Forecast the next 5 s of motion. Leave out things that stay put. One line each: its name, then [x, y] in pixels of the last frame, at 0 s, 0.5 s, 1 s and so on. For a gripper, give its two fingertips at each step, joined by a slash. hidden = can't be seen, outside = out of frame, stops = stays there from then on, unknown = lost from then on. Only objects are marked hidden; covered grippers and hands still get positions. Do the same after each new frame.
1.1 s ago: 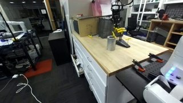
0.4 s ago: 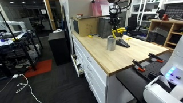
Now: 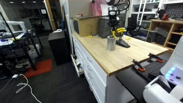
small yellow T-handle hex key: [113, 34] [112, 35] [111, 37] [111, 38] [111, 39] stops
gripper: [114, 31]/[113, 31] [113, 32]/[112, 32] [111, 33]/[110, 33] [112, 34]/[111, 34] [111, 35]/[111, 36] [112, 35]/[108, 36] [115, 32]/[107, 34] [115, 33]/[108, 35] [113, 34]/[106, 35] [111, 36]/[107, 37] [111, 36]/[110, 36]

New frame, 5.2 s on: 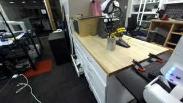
gripper: [111, 36]/[110, 36] [112, 36]/[110, 36] [112, 36]/[111, 36] [112, 35]/[111, 36] [110, 35]/[109, 35] [110, 36]/[108, 37] [113, 35]/[106, 36] [116, 27]/[108, 28] [122, 27]/[114, 27] [132, 26]/[124, 27] [139, 19]/[132, 21]

